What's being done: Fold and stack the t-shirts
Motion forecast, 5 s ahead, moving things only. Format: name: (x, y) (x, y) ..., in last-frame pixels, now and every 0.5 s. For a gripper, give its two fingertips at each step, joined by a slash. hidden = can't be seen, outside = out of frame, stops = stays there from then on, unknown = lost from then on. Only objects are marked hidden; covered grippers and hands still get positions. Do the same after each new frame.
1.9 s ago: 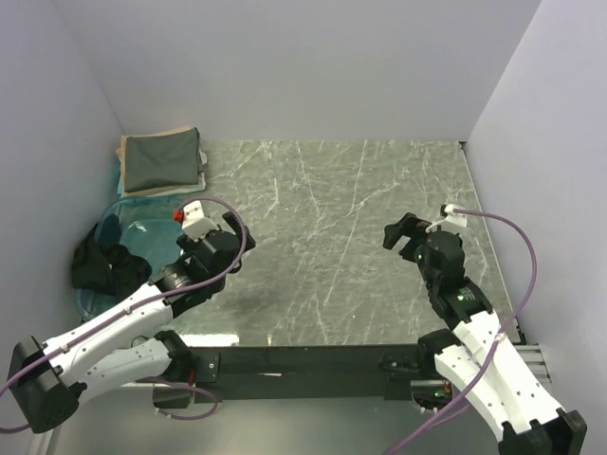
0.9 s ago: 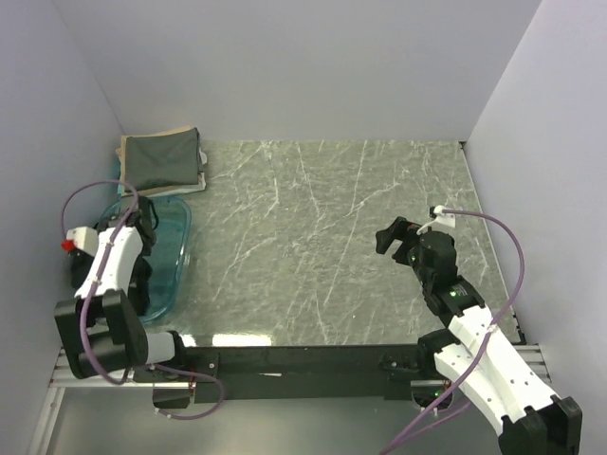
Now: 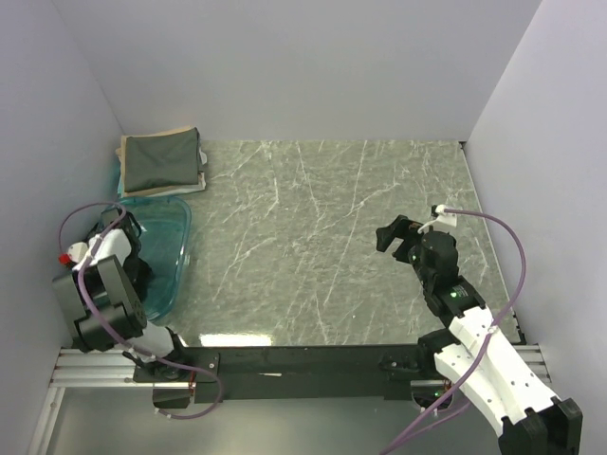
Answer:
black t-shirt: (110, 272) (103, 256) (95, 197) (159, 148) (251, 183) (337, 213) (295, 237) (293, 238) stops
robot's left gripper: (125, 284)/(125, 283) (110, 255)/(110, 254) (84, 180)/(84, 178) (185, 113)/(185, 113) (311, 175)/(312, 175) (360, 191)/(361, 191) (269, 241)/(294, 237) (268, 250)/(297, 245) (278, 261)/(300, 258) (287, 253)/(290, 252) (269, 237)/(269, 237)
robot's right gripper: (379, 229)/(407, 237) (379, 229)/(406, 237) (380, 227)/(407, 235) (382, 226)/(410, 234) (385, 224)/(413, 233) (400, 224)/(427, 237) (396, 228)/(424, 241) (381, 232)/(408, 243) (378, 232)/(405, 242) (381, 231)/(409, 241) (375, 234)/(402, 242)

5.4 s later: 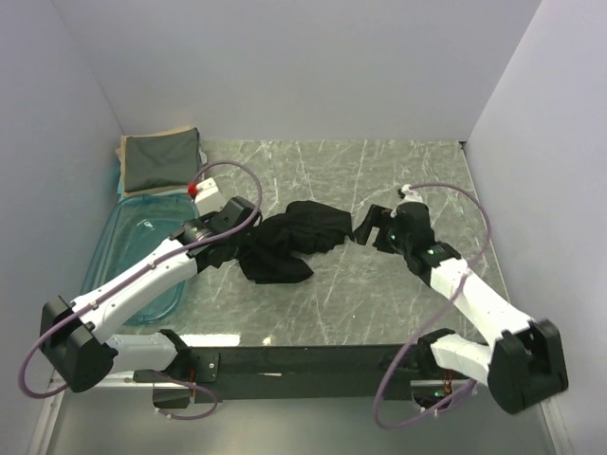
black t-shirt: (287, 241) (281, 245) (280, 246) (289, 235) (305, 213) (309, 219) (324, 246) (328, 252) (328, 252) (328, 252) (311, 234)
robot's left gripper: (233, 233)/(233, 233) (213, 247)/(213, 247) (215, 247)/(215, 247) (209, 231)/(209, 231) (184, 166)/(184, 166) (148, 157)/(148, 157) (226, 208)/(226, 208) (219, 218)/(219, 218) stops
robot's right gripper: (354, 232)/(380, 239) (330, 240)/(357, 243) (332, 230)/(352, 230) (351, 212)/(351, 212) (412, 167)/(412, 167) (462, 172)/(462, 172) (390, 191)/(405, 195) (372, 236)/(399, 242) (368, 298)/(391, 304) (374, 304)/(383, 307) (375, 283)/(375, 283)

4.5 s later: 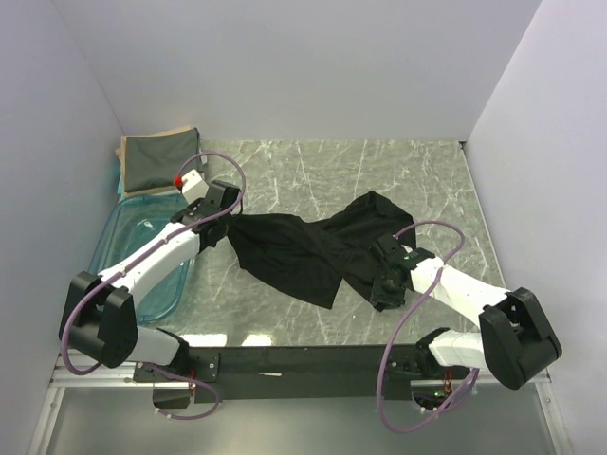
black t-shirt: (328, 252) (311, 235) (296, 214) (396, 244) (451, 251) (429, 235) (362, 232) (321, 235) stops
robot's left gripper: (220, 220)/(220, 220) (219, 218)/(219, 218) (193, 168)/(193, 168) (115, 162)/(115, 162) (196, 144)/(196, 144) (250, 202)/(253, 201) (246, 226)/(265, 220) (239, 232)/(262, 225) (334, 224)/(356, 229) (343, 248)/(361, 256) (331, 245)/(331, 245)
robot's right gripper: (374, 304)/(383, 307) (375, 283)/(375, 283) (439, 180)/(439, 180) (530, 176)/(530, 176) (467, 159)/(467, 159) (381, 181)/(381, 181) (277, 188)/(277, 188) (275, 199)/(297, 198) (408, 223)/(430, 241) (413, 232)/(434, 251) (412, 234)/(433, 252)

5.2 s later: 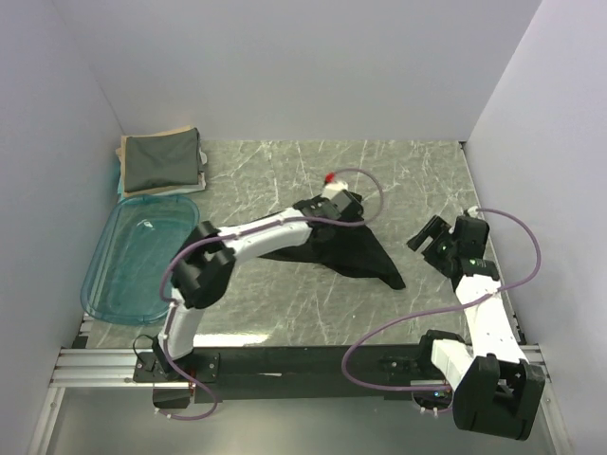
black t-shirt: (321, 237) (310, 231) (308, 233) (315, 217) (315, 200) (318, 239) (328, 243) (328, 244) (328, 244) (327, 244) (333, 245)
robot's left gripper: (324, 234)/(324, 234) (276, 198)/(276, 198) (262, 197)/(262, 197) (216, 139)/(216, 139) (105, 129)/(105, 129) (224, 138)/(235, 133) (234, 183)/(264, 175) (202, 216)/(232, 199) (176, 226)/(202, 203) (176, 224)/(201, 201) (210, 216)/(237, 199)
robot's right gripper: (409, 242)/(430, 259) (388, 263)/(408, 275) (390, 268)/(390, 268) (441, 184)/(441, 184) (527, 175)/(527, 175) (435, 181)/(444, 186) (404, 196)/(430, 207) (287, 265)/(310, 253) (249, 309)/(266, 291) (264, 306)/(266, 305) (339, 320)/(339, 320)

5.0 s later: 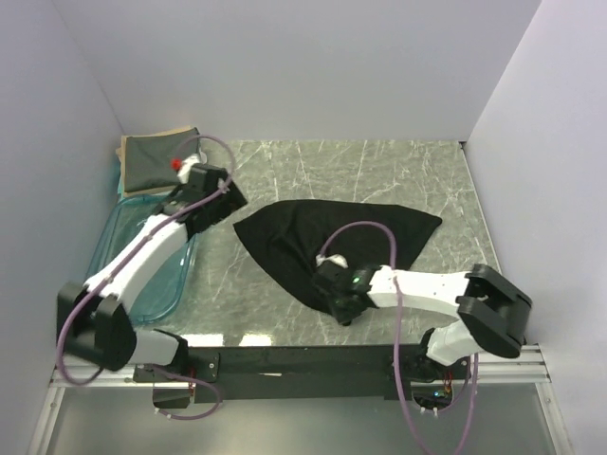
black t-shirt: (333, 246) (335, 246) (335, 246) (335, 245) (337, 244) (350, 228) (340, 183) (338, 187) (323, 224) (297, 243) (290, 249)
robot's left gripper: (215, 218)/(242, 201) (229, 235)/(256, 223) (231, 232)/(247, 224) (238, 234)/(251, 228) (248, 235)/(248, 235) (252, 192)/(252, 192) (239, 107)/(239, 107) (149, 96)/(149, 96) (150, 81)/(150, 81) (249, 104)/(249, 104) (254, 162)/(279, 151)
robot's right gripper: (343, 319)/(343, 319) (356, 309)/(356, 309) (355, 309)/(355, 309) (354, 308)/(354, 308) (355, 307)/(355, 307) (374, 235)/(374, 235) (446, 156)/(446, 156) (521, 142)/(521, 142) (514, 139)/(514, 139) (386, 121)/(386, 121) (351, 163)/(375, 163)

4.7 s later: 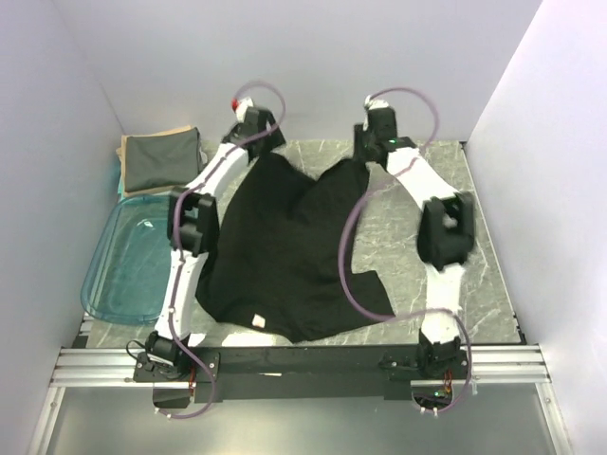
black t-shirt: (288, 255) (291, 244) (291, 244) (293, 238) (299, 233) (318, 231) (322, 235) (322, 237) (321, 240) (319, 254) (312, 264)
robot's left gripper: (257, 153)/(281, 142) (250, 135)/(277, 122) (253, 215)/(281, 204) (241, 231)/(267, 219) (258, 199)/(282, 188) (312, 178)/(334, 172) (315, 184)/(343, 186) (267, 216)/(296, 210) (259, 237)/(287, 231) (243, 250)/(271, 241) (228, 258)/(257, 249)
robot's right gripper: (355, 155)/(369, 154) (350, 146)/(375, 147) (333, 181)/(355, 182) (340, 197)/(363, 199) (354, 224)/(379, 229) (339, 280)/(366, 285) (353, 248)/(382, 257) (355, 212)/(383, 219) (363, 233)/(391, 239) (376, 265)/(405, 274) (378, 267)/(408, 277)

